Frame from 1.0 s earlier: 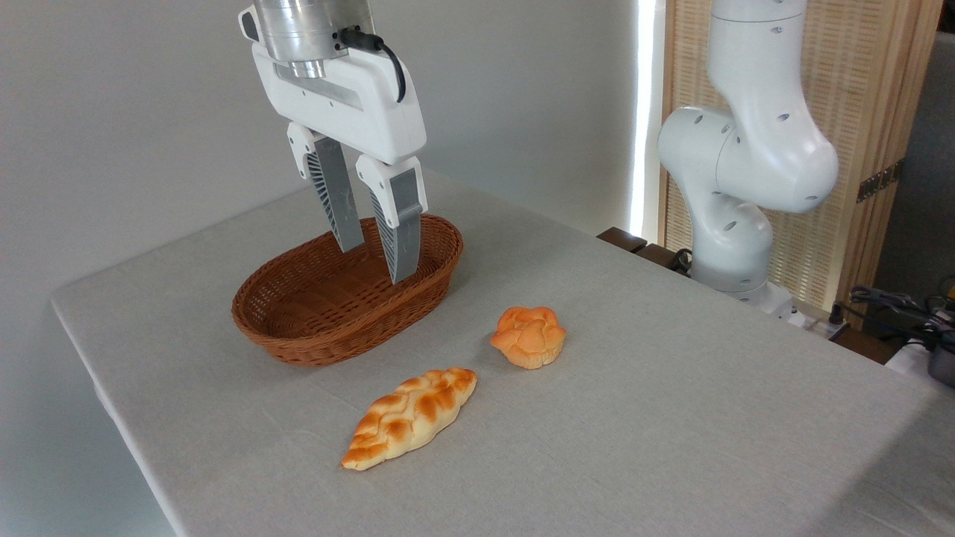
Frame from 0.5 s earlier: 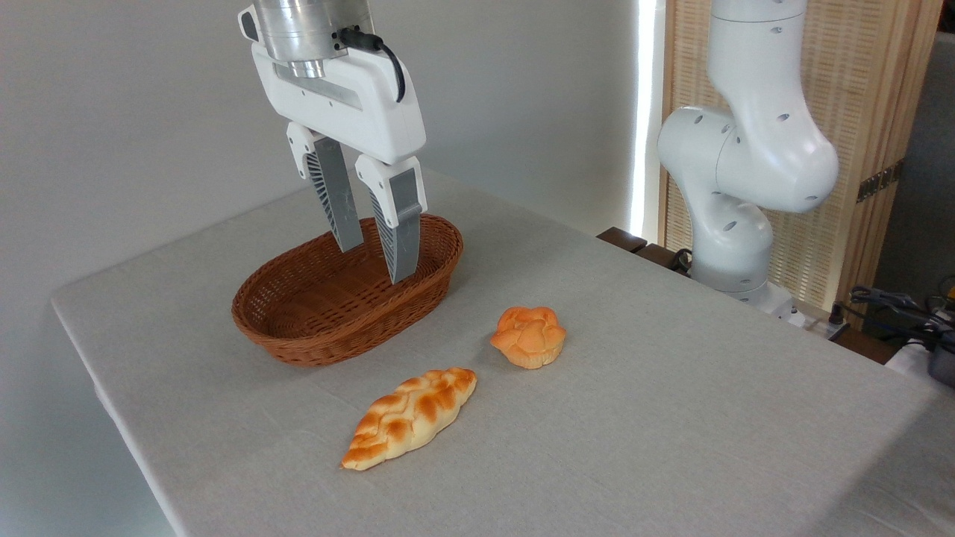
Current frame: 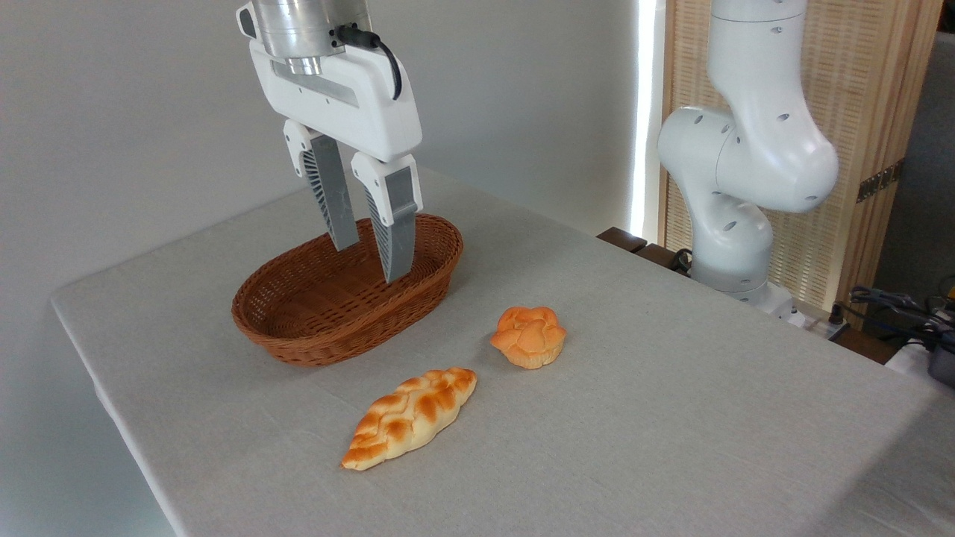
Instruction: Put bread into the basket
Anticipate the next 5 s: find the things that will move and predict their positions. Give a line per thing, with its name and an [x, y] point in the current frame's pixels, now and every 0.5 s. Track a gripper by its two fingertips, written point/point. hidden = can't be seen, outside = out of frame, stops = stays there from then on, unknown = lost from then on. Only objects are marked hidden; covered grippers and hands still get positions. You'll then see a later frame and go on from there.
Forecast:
long braided bread: [410, 418] [410, 418] [410, 418] [410, 418] [409, 418] [407, 419] [321, 358] [322, 325] [322, 298] [322, 302] [327, 313]
robot gripper: [348, 248]/[397, 280] [340, 289]/[389, 325] [386, 342]/[434, 379] [399, 377]/[446, 413] [392, 391]/[442, 428] [400, 401]/[431, 425] [321, 340]/[348, 361] [322, 312]/[346, 330] [321, 289]/[343, 306] [308, 281]/[333, 302] [293, 260]/[326, 292]

